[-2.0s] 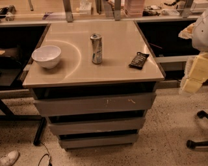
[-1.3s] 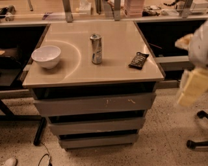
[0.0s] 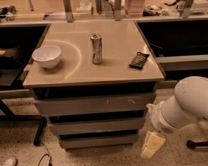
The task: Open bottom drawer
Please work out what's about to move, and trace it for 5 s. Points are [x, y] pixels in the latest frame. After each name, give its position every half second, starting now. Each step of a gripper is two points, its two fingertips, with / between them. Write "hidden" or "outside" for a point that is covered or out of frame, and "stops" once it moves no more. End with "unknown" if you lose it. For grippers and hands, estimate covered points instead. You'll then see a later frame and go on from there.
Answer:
robot gripper with yellow fingers: [147, 106]/[145, 156] [140, 118]/[138, 161] [133, 131]/[131, 165] [129, 137]/[126, 165] [127, 139]/[122, 165] [125, 140]/[119, 165] [123, 140]/[115, 165] [122, 139]/[114, 165] [121, 137]/[111, 164] [122, 135]/[111, 161] [123, 134]/[112, 159]

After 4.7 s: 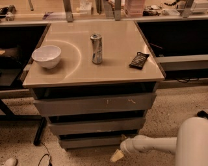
gray drawer: [98, 127] [98, 127] [98, 127] [98, 128] [98, 130] [98, 131] [98, 136] [99, 140] [99, 142] [99, 144] [99, 145]
robot gripper with yellow fingers: [122, 135]/[111, 160] [123, 133]/[112, 158] [123, 132]/[112, 156] [122, 133]/[112, 156] [120, 135]/[111, 159] [119, 137]/[110, 162] [119, 141]/[111, 165] [120, 145]/[114, 165] [121, 149]/[116, 165] [120, 151]/[116, 165] [119, 151]/[115, 165]

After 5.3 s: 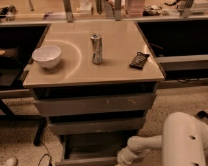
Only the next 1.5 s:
gray drawer: [99, 145] [99, 149] [99, 154] [99, 157]
robot gripper with yellow fingers: [118, 152]/[114, 165] [117, 156]/[113, 165] [118, 162]/[115, 165] [121, 165]/[118, 165]

